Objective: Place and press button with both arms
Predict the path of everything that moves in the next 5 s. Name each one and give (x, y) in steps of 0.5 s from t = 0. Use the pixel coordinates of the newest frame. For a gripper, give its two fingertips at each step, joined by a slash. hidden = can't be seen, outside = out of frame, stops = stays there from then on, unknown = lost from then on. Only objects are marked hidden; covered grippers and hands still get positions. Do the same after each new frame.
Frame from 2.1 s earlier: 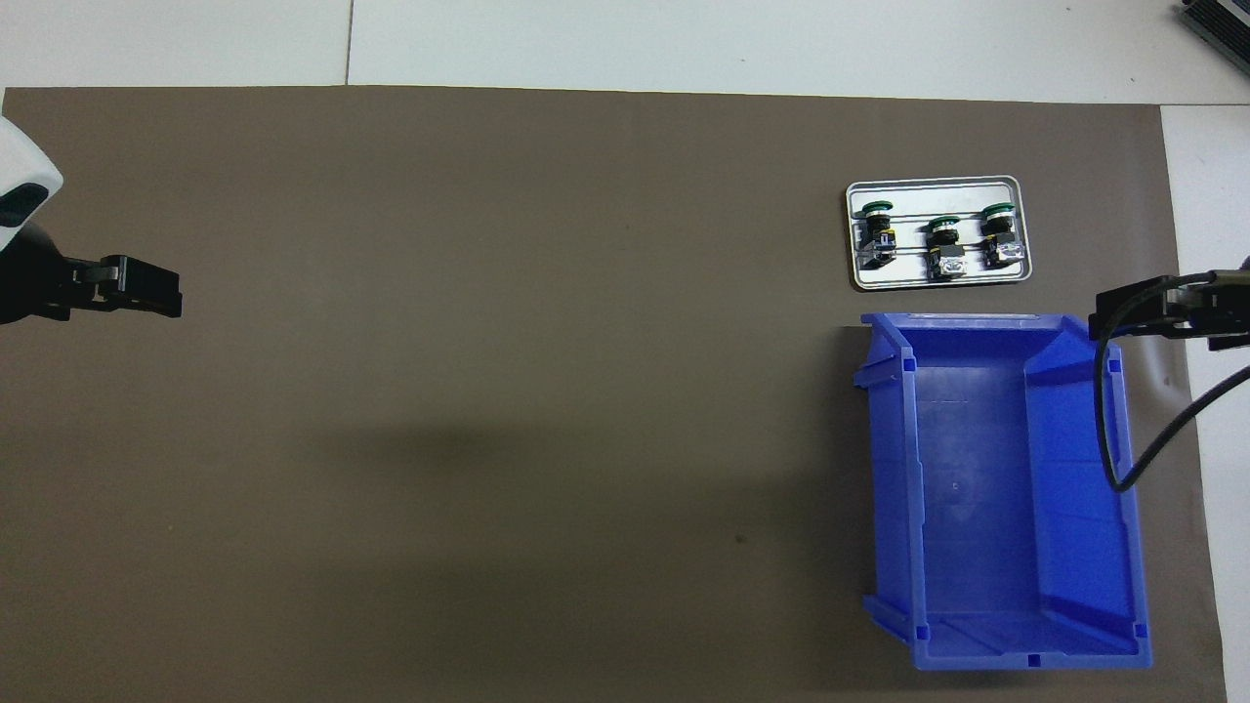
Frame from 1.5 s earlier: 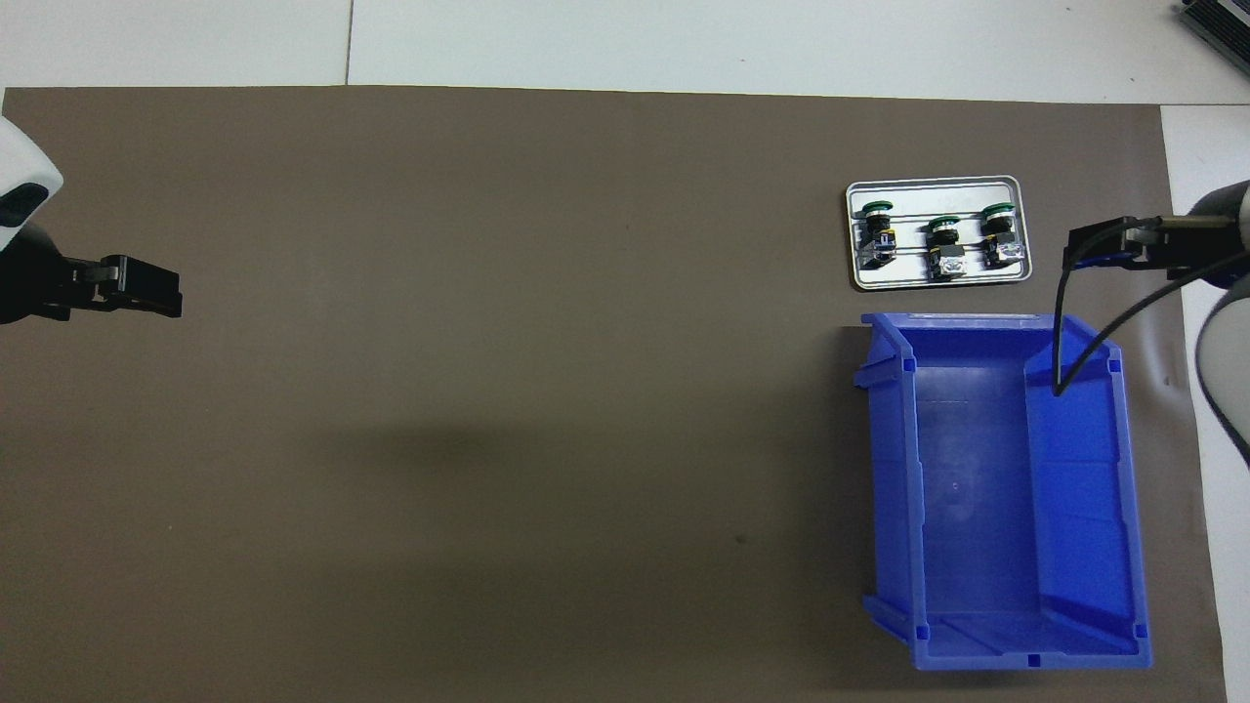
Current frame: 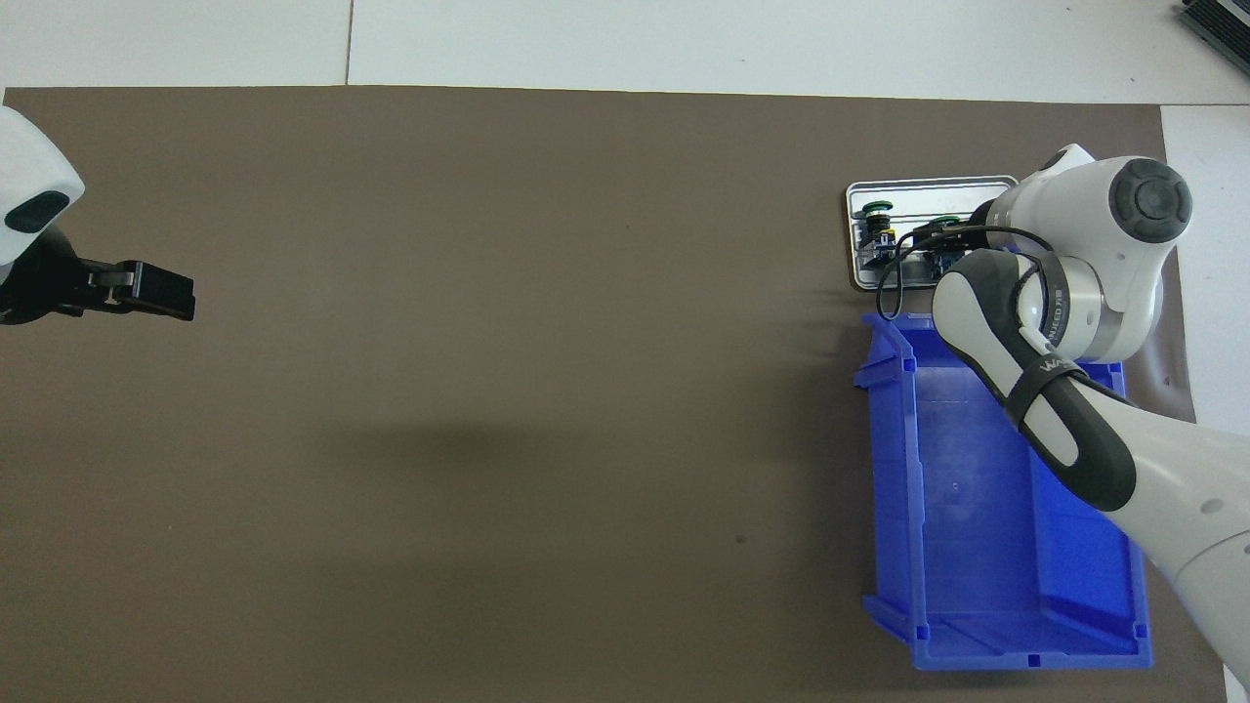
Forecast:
green-capped push button: (945, 248) (959, 224) (969, 202) (832, 229) (744, 246) hidden (533, 369) hidden hidden (516, 396) (516, 396)
robot's left gripper: (189, 309)/(85, 306) (219, 308)/(123, 308) (207, 310)/(109, 307) (197, 310)/(99, 307) (197, 310)/(99, 307) (202, 310)/(104, 306) (237, 326)/(144, 307) (284, 350)/(204, 310) (309, 349)/(243, 287) (383, 371)/(350, 294) (483, 420)/(470, 343)
robot's right gripper: (976, 242)/(920, 243) (958, 249)/(929, 250) (986, 202)/(957, 188) (892, 226)/(874, 195) (704, 295)/(694, 260) (577, 377)/(571, 345) (521, 402)/(515, 371) (519, 414)/(515, 377) (535, 415)/(519, 345) (725, 343)/(682, 273) (945, 288)/(876, 238)

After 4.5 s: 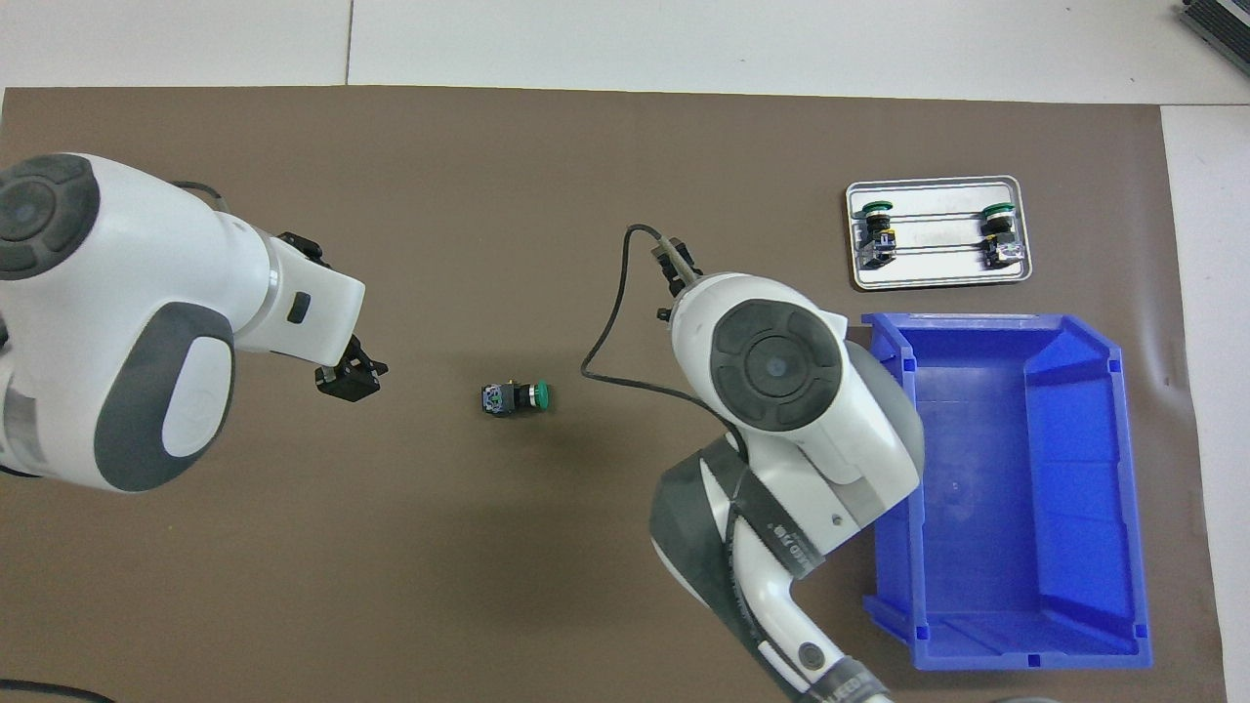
green-capped push button: (516, 396) (516, 396) (516, 396) hidden hidden hidden hidden hidden (516, 396) (518, 391) (526, 370)
robot's left gripper: (378, 369)/(344, 293) (479, 418)/(466, 341) (520, 429)/(510, 358) (550, 432)/(536, 366) (547, 434)/(533, 372) (546, 430)/(534, 379) (544, 426)/(535, 382) (542, 431)/(534, 373) (541, 428)/(534, 375) (539, 410)/(537, 387) (545, 386)/(540, 362)
robot's right gripper: (715, 347)/(674, 276) (935, 289)/(866, 238) (1144, 303)/(1050, 275) outside/(1175, 320) outside/(1173, 333) outside/(1140, 344) outside/(1140, 342) (1211, 327)/(1102, 328) (1193, 328)/(1083, 327) stops

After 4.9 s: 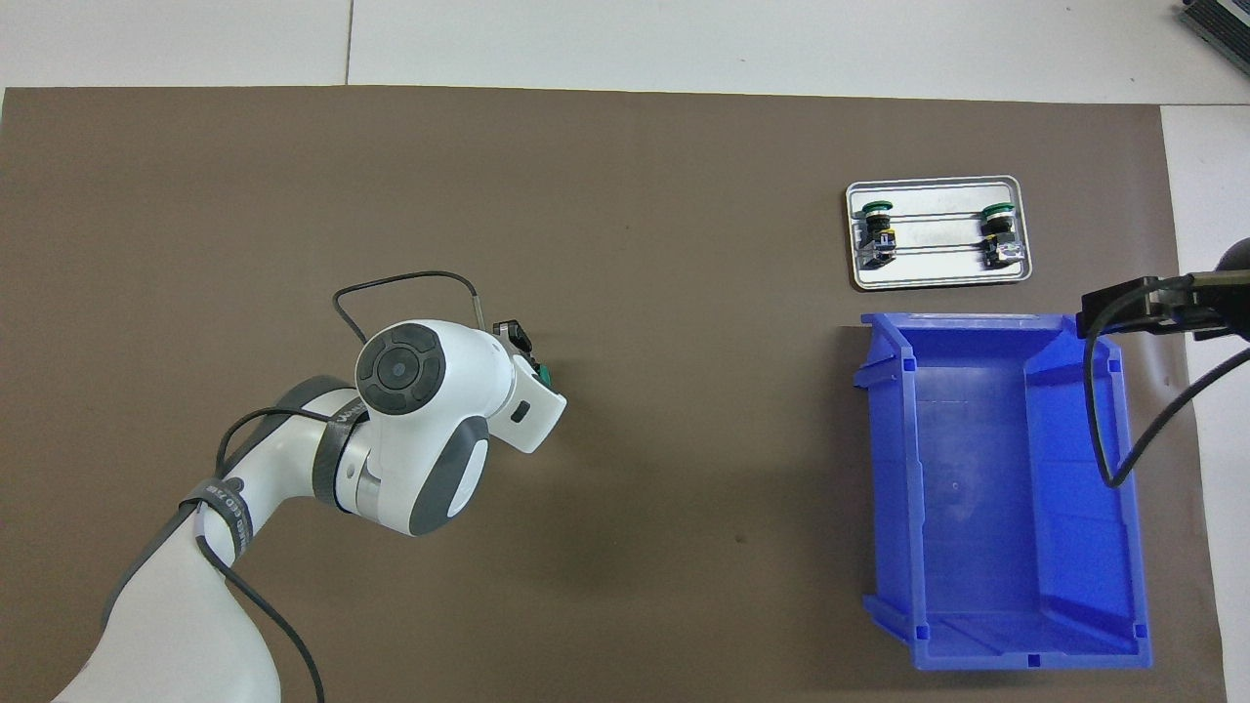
green-capped push button: (522, 379) (538, 349) (534, 333) (520, 324) (517, 331) (514, 342) (520, 369) (521, 389) (520, 398) (525, 404) (543, 383)
robot's left gripper: (541, 397)/(537, 373) (557, 361)/(549, 338) (552, 342)/(543, 320) (536, 336)/(528, 314) (533, 341)/(526, 319) (529, 351)/(523, 329) (535, 384)/(529, 360) (535, 400)/(531, 375) (534, 411)/(530, 385) (538, 417)/(533, 392) (558, 392)/(552, 369)

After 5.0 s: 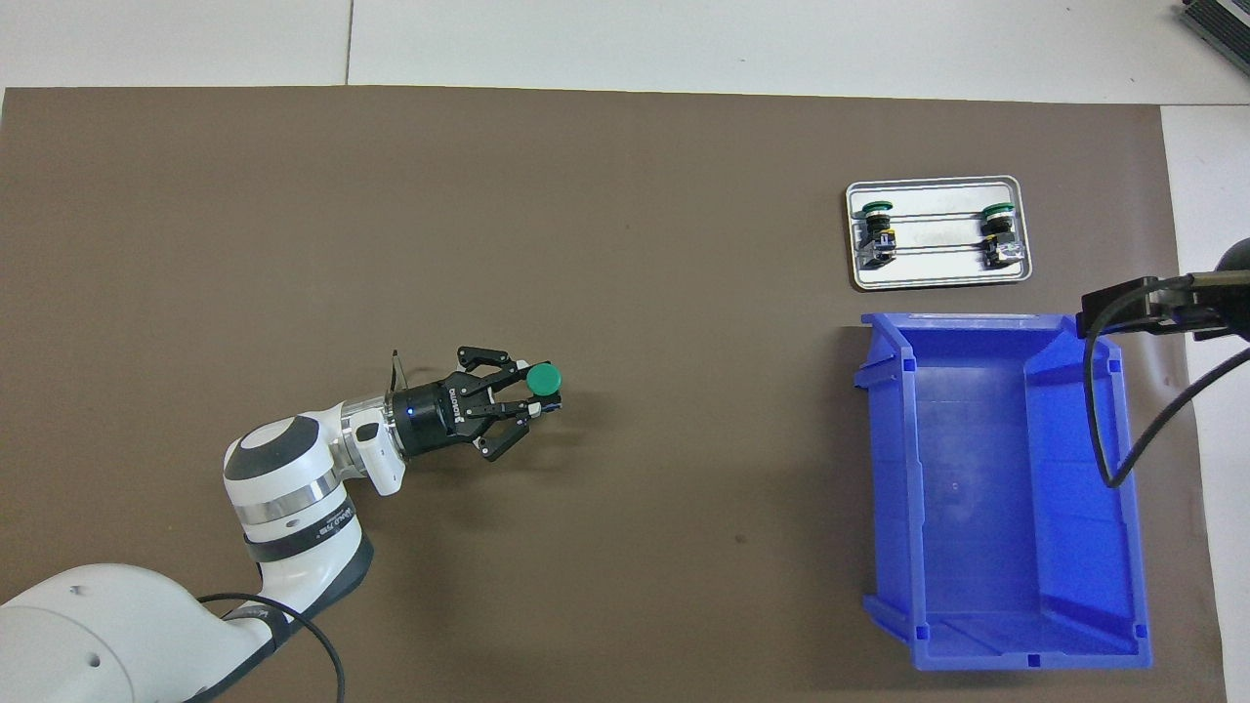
green-capped push button: (543, 383) (541, 374) (539, 375) (543, 379) (543, 382) (537, 396) (535, 408) stops
robot's left gripper: (558, 392)/(552, 368) (557, 382)/(549, 358) (554, 382)/(546, 359) (558, 388)/(550, 365) (558, 390)/(549, 365) (558, 404)/(542, 359) (555, 416)/(534, 354) (555, 426)/(534, 365) (561, 436)/(540, 372) stops

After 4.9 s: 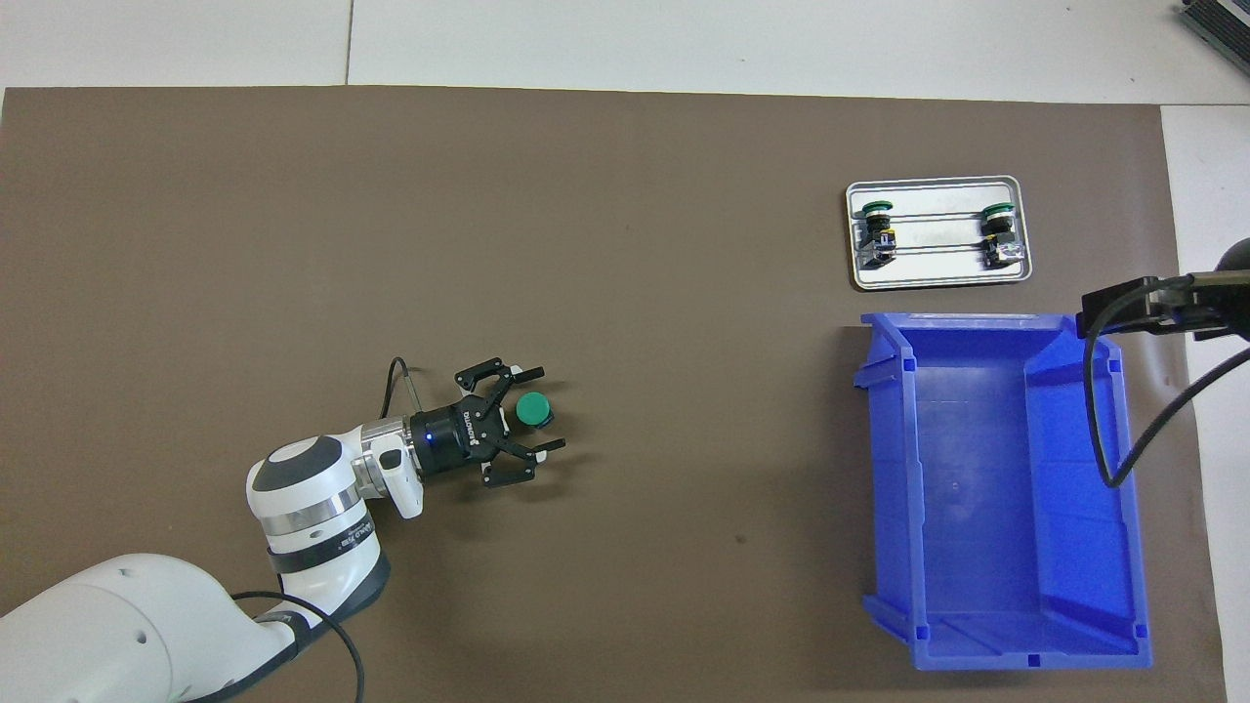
robot's left gripper: (564, 439)/(544, 374) (567, 437)/(548, 371) (566, 411)/(547, 344) (556, 313)/(540, 249) (536, 217)/(516, 169) (506, 172)/(472, 132) (453, 206)/(393, 167) (476, 303)/(402, 262) (503, 394)/(422, 363) (529, 401)/(456, 382) (536, 393)/(513, 390)

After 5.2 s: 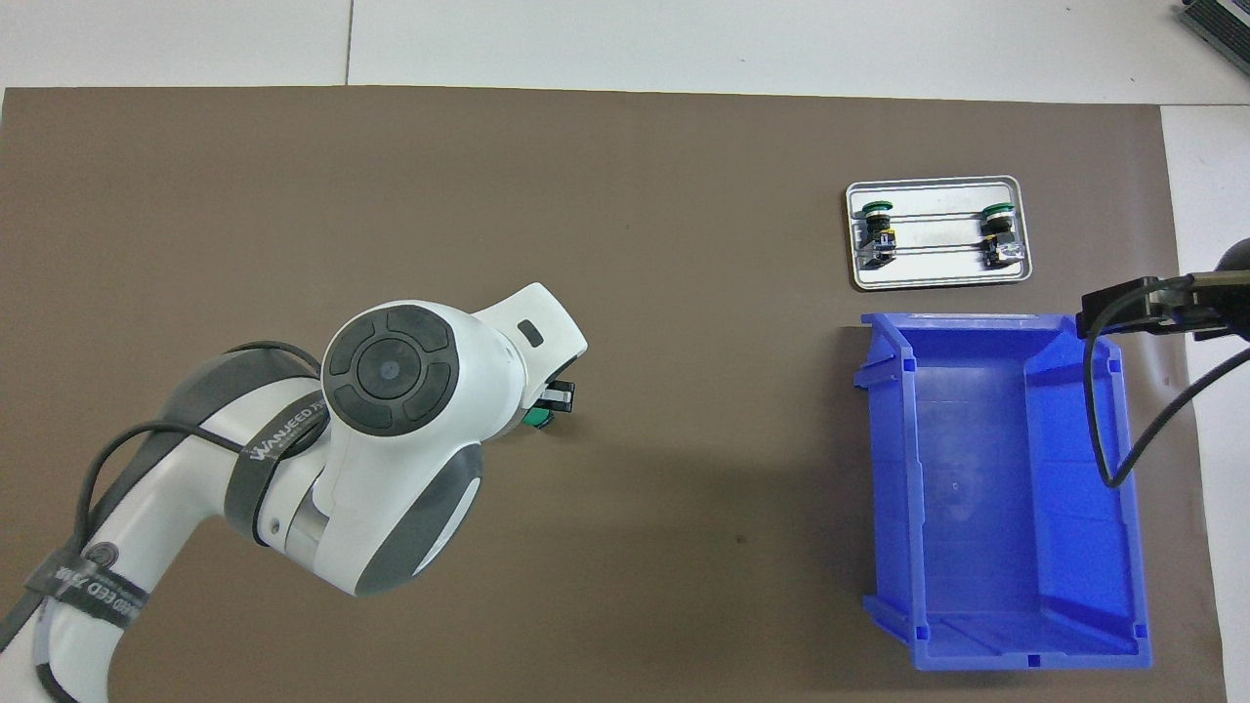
robot's left gripper: (526, 393)/(524, 393) (530, 401)/(530, 401) (537, 412)/(536, 412) (542, 423)/(542, 423) (543, 426)/(543, 426) (549, 422)/(548, 422) (541, 420)/(540, 420) (461, 366)/(461, 366) (315, 332)/(315, 332) (204, 329)/(200, 329) (216, 324)/(131, 318)
robot's right gripper: (1194, 328)/(1084, 327) (1194, 328)/(1084, 327) (1194, 328)/(1084, 327) (1194, 328)/(1084, 327) (1194, 328)/(1084, 327) (1194, 328)/(1084, 327) (1194, 328)/(1084, 327) (1194, 328)/(1084, 327) (1179, 327)/(1070, 328) (1171, 325)/(1066, 321) (1040, 317)/(942, 288)

